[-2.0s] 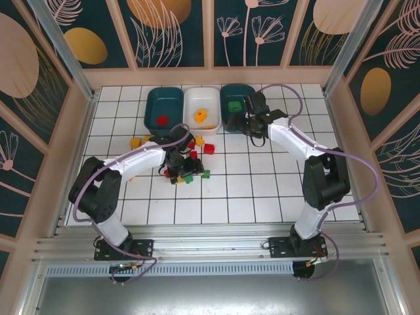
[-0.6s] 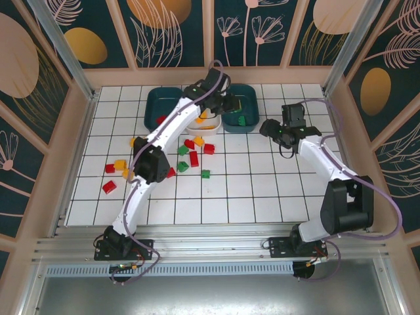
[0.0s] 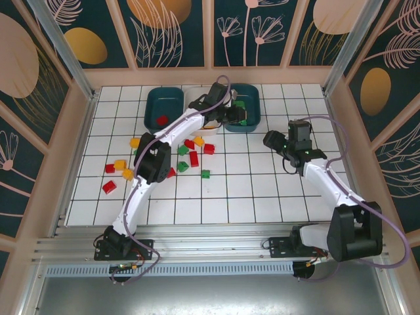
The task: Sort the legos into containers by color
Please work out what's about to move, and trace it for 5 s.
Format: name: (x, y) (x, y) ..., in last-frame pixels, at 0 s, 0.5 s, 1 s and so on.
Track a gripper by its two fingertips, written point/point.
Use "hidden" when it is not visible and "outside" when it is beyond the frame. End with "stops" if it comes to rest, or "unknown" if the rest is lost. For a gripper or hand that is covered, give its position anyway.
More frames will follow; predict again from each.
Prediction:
small green brick: (205, 174) (205, 174) (205, 174) hidden hidden hidden (233, 119) stops
long red brick: (194, 159) (194, 159) (194, 159) (194, 159) (194, 159) (194, 159) (194, 159) (194, 159) hidden (178, 123) hidden
robot's left gripper: (239, 113)/(244, 112) (232, 104)/(249, 102) (160, 138)/(178, 129) (140, 172)/(154, 161) (146, 174)/(161, 162) (157, 172)/(173, 161) (145, 165)/(161, 153) (146, 167)/(162, 154) (145, 167)/(160, 153) (147, 169)/(162, 157) (150, 172)/(166, 160)
robot's right gripper: (269, 133)/(282, 141) (259, 131)/(274, 137) (205, 169)/(223, 167) (198, 170)/(208, 170) (208, 144)/(215, 144) (236, 100)/(246, 102) (218, 112)/(230, 113) (187, 150)/(199, 149) (186, 154)/(193, 153) (180, 137)/(185, 136) (165, 103)/(175, 102)

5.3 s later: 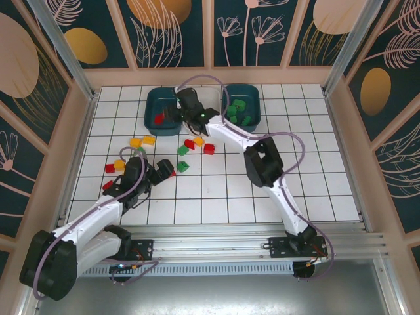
red brick: (169, 173) (169, 173) (169, 173) hidden hidden hidden hidden (165, 121) (166, 125) stops
robot's left gripper: (150, 172)/(167, 160) (156, 167)/(172, 159) (160, 166)/(174, 161) (161, 166)/(172, 163) (164, 165)/(172, 163) (169, 162)/(177, 160) (165, 130)/(173, 127) (154, 109)/(162, 106) (147, 113)/(163, 106) (137, 154)/(153, 142) (134, 154)/(150, 142)
robot's right gripper: (165, 106)/(178, 104) (196, 139)/(209, 137) (207, 140)/(220, 140) (214, 143)/(226, 143) (216, 142)/(228, 142) (216, 143)/(228, 143) (216, 140)/(228, 140) (192, 142)/(204, 139) (173, 162)/(187, 156) (172, 165)/(181, 160) (182, 157)/(188, 154)

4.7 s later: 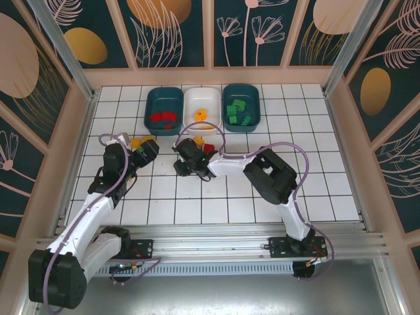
yellow brick: (129, 175) hidden hidden hidden hidden hidden (175, 127) (185, 124) (202, 119) (213, 116) (213, 116)
robot's left gripper: (134, 150)/(150, 139) (133, 158)/(148, 145) (117, 168)/(132, 152) (118, 179)/(134, 163) (123, 179)/(135, 166) (122, 174)/(129, 167) (151, 154)/(155, 150) (192, 111)/(196, 108) (187, 104)/(203, 96) (123, 140)/(137, 124) (109, 163)/(117, 143)
robot's right gripper: (175, 163)/(181, 160) (199, 128)/(205, 127) (232, 103)/(245, 106) (223, 123)/(238, 123) (228, 138)/(241, 138) (228, 140)/(240, 139) (229, 140)/(239, 140) (234, 141)/(244, 142) stops

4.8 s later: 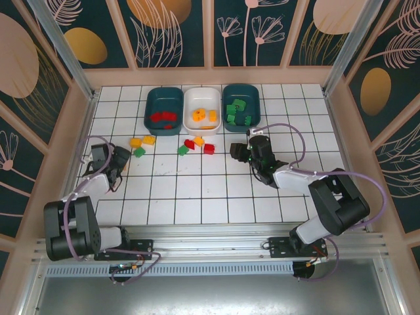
yellow square brick: (121, 166) (125, 164) (125, 164) (127, 163) (128, 162) hidden (207, 120) (212, 121) stops
robot's left gripper: (110, 171)/(119, 151) (117, 165)/(123, 147) (115, 165)/(122, 151) (119, 155)/(128, 146) (121, 158)/(128, 153) (139, 128)/(145, 125) (199, 109)/(206, 108) (176, 107)/(197, 102) (132, 172)/(148, 159) (131, 173)/(147, 159) (138, 180)/(154, 166)
robot's right gripper: (234, 141)/(247, 142) (234, 141)/(246, 142) (233, 141)/(246, 142) (233, 141)/(245, 142) (233, 141)/(245, 142) (233, 142)/(245, 142) (231, 143)/(243, 144) (219, 147)/(234, 146) (199, 142)/(215, 141) (205, 144)/(213, 144) (173, 117)/(181, 116)

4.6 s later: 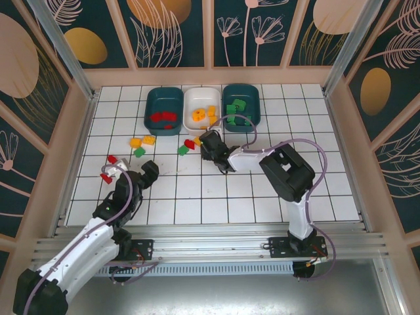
green brick: (182, 150) hidden hidden hidden hidden hidden hidden hidden hidden (239, 117) (240, 116)
robot's left gripper: (132, 173)/(147, 159) (139, 179)/(155, 165) (138, 174)/(152, 161) (139, 163)/(154, 149) (138, 165)/(153, 150) (138, 165)/(153, 151) (138, 166)/(154, 151) (138, 165)/(154, 151) (140, 165)/(156, 151) (151, 160)/(167, 148) (170, 143)/(189, 137)
robot's right gripper: (204, 144)/(212, 144) (166, 113)/(175, 111) (169, 120)/(185, 118) (178, 145)/(191, 143) (175, 147)/(189, 145) (171, 146)/(183, 144) (171, 147)/(181, 144) (170, 150)/(177, 147) (181, 131)/(189, 129) (236, 101)/(250, 103) (230, 116)/(245, 119)

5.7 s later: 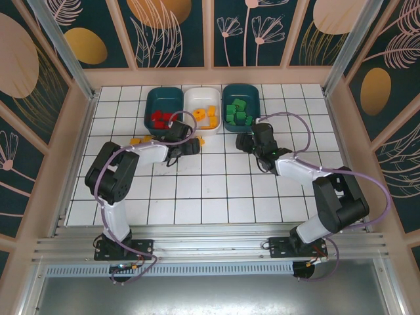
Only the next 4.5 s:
robot's left gripper: (175, 143)/(194, 141) (181, 138)/(196, 136) (182, 136)/(193, 135) (178, 137)/(187, 136) (160, 114)/(169, 111) (155, 112)/(172, 106) (138, 137)/(157, 126) (131, 145)/(147, 131) (129, 147)/(146, 134) (126, 154)/(142, 139)
robot's right gripper: (240, 133)/(255, 136) (240, 136)/(255, 139) (241, 136)/(255, 139) (241, 136)/(255, 139) (240, 136)/(254, 138) (213, 138)/(228, 137) (192, 143)/(206, 139) (191, 138)/(202, 134) (188, 141)/(193, 139) (197, 100)/(211, 99)

